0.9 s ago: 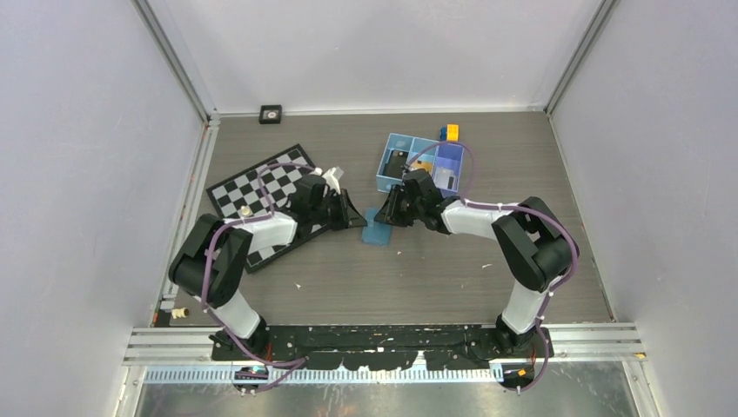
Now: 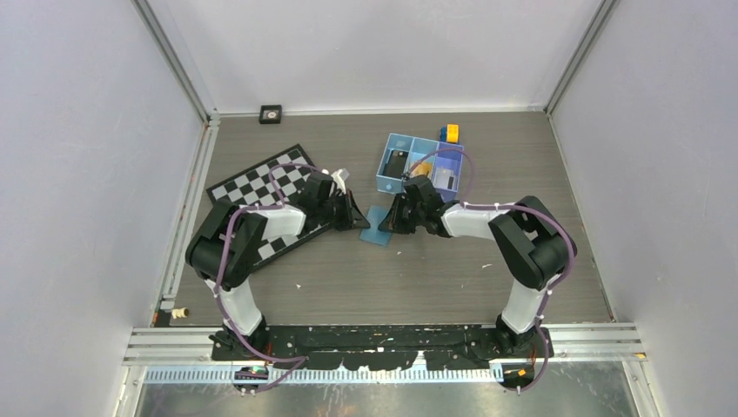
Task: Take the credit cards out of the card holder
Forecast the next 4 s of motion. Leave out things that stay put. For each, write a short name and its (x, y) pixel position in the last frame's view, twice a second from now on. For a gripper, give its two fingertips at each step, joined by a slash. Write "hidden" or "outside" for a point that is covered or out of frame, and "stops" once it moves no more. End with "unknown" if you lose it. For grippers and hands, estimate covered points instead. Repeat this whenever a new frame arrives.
robot's left gripper: (369, 225)/(369, 224) (366, 223)/(367, 222) (362, 216)/(363, 216) (308, 201)/(339, 204) (279, 200)/(314, 204) (274, 205)/(307, 209) (267, 202)/(302, 206) (257, 209)/(289, 207) (261, 203)/(284, 202)
robot's right gripper: (381, 228)/(381, 228) (387, 218)/(387, 218) (396, 216)/(396, 216) (434, 199)/(462, 202) (463, 193)/(493, 197) (484, 197)/(513, 203) stops

